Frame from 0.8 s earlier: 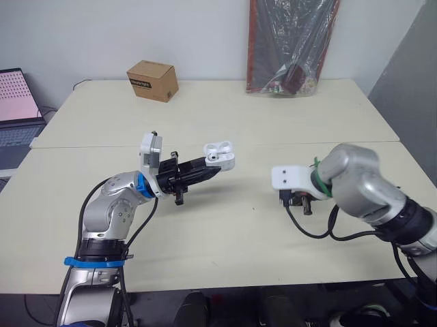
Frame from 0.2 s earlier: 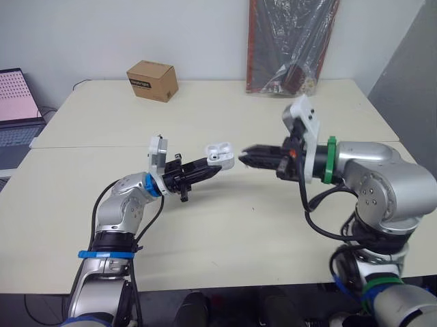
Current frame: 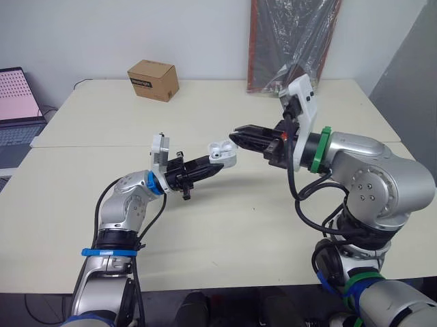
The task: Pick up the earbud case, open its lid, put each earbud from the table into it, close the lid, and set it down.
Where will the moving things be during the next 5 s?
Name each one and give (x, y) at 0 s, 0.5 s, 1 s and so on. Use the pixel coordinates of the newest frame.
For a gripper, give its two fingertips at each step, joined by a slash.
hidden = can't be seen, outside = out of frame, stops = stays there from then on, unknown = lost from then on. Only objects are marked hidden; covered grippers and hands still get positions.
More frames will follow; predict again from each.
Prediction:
white earbud case: (223, 154) (225, 151) (225, 147) (226, 142) (228, 136) (230, 131) (231, 128) (229, 130) (224, 136) (225, 140) (227, 141)
white earbud: (216, 154) (218, 150) (218, 146) (220, 141) (223, 136) (225, 131) (225, 127) (222, 129) (217, 136) hidden hidden
white earbud: (234, 134) (223, 125) (230, 131) (231, 130) (233, 126) (235, 124) (238, 125) hidden hidden hidden hidden
left gripper: (224, 165)/(218, 156) (227, 161)/(221, 152) (227, 157)/(221, 149) (229, 153)/(223, 144) (231, 147)/(225, 139) (234, 143)/(227, 135) (235, 140)/(228, 132) (232, 142)/(225, 134) (228, 147)/(221, 139) (228, 151)/(222, 142) (230, 151)/(223, 143)
right gripper: (229, 136)/(234, 129) (217, 127)/(223, 121) (225, 133)/(231, 127) (226, 132)/(232, 126) (228, 128)/(234, 122) (230, 127)/(237, 120) (224, 131)/(236, 117) (222, 134)/(233, 120) (225, 134)/(229, 127) (216, 141)/(218, 138) (209, 146)/(211, 143)

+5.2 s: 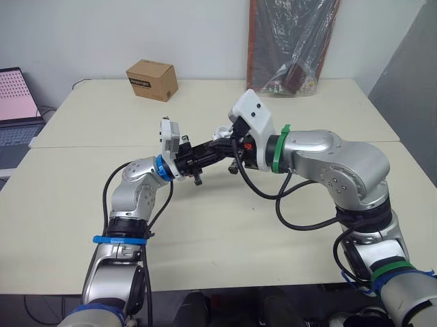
white earbud case: (227, 140) (226, 143) (224, 146) (223, 150) (225, 157) (224, 158) (222, 153) (221, 149) (230, 173) (231, 178) (230, 178)
left gripper: (230, 151)/(224, 142) (227, 154)/(222, 145) (225, 157)/(220, 148) (224, 161)/(219, 151) (225, 165)/(220, 155) (224, 165)/(220, 156) (222, 159)/(218, 151) (222, 153)/(217, 149) (232, 175)/(228, 171) (216, 181)/(209, 177) (195, 184)/(182, 178)
right gripper: (208, 145)/(211, 142) (219, 137)/(221, 134) (229, 128)/(231, 126) (234, 128)/(236, 125) (229, 140)/(231, 137) (232, 144)/(234, 141) (246, 140)/(247, 138) (257, 146)/(259, 144) (266, 160)/(267, 157) (268, 171)/(270, 168) (269, 181)/(271, 178)

